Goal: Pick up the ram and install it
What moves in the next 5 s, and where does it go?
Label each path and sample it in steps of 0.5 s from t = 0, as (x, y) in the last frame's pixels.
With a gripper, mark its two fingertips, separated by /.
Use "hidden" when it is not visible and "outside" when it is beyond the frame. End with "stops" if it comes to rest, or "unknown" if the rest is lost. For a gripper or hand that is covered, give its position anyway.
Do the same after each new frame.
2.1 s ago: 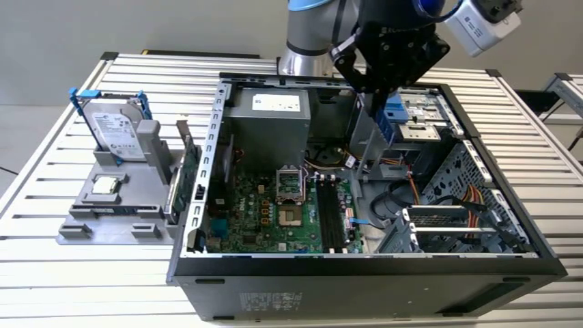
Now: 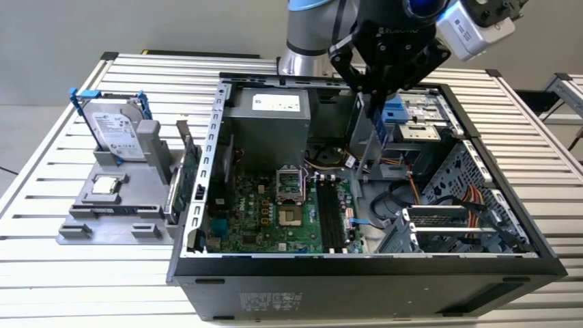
blue RAM stick: (374, 109) (374, 110) (374, 111) (374, 112) (373, 113) (373, 116) (371, 120) (370, 123) (369, 126) stops
gripper: (372, 114)/(372, 114) (372, 114)/(372, 114) (373, 114)/(373, 114) (372, 115)/(372, 115) (371, 117)/(371, 117) (370, 120)/(370, 120) (369, 123)/(369, 123) (368, 126)/(368, 126) stops

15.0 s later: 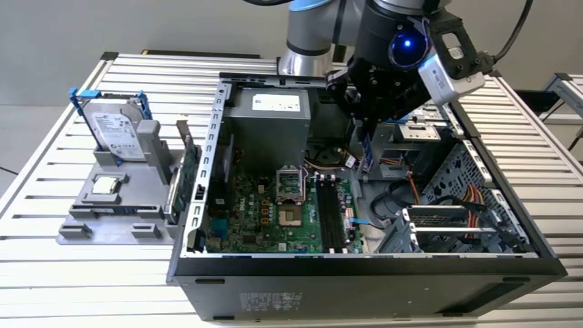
blue RAM stick: (366, 138) (367, 138) (370, 139) (371, 140) (373, 140) (373, 141) (373, 143) (373, 145) (373, 146) stops
gripper: (364, 137)/(364, 137) (365, 138)/(365, 138) (368, 140)/(368, 140) (371, 141)/(371, 141) (372, 141)/(372, 141) (372, 142)/(372, 142) (372, 143)/(372, 143) (372, 145)/(372, 145) stops

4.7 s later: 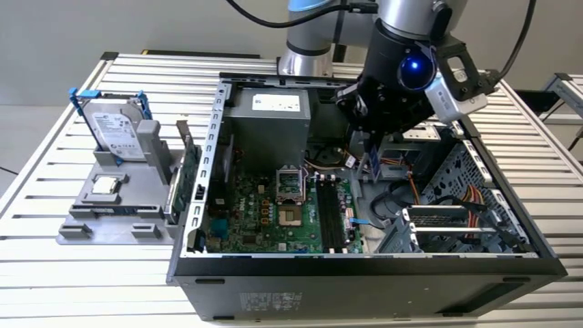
blue RAM stick: (373, 149) (372, 150) (372, 152) (371, 153) (371, 155) (370, 156) (370, 157) (369, 159) stops
gripper: (371, 148)/(371, 148) (370, 150)/(370, 150) (370, 152)/(370, 152) (369, 153)/(369, 153) (369, 155)/(369, 155) (368, 157)/(368, 157) (368, 159)/(368, 159) (367, 160)/(367, 160) stops

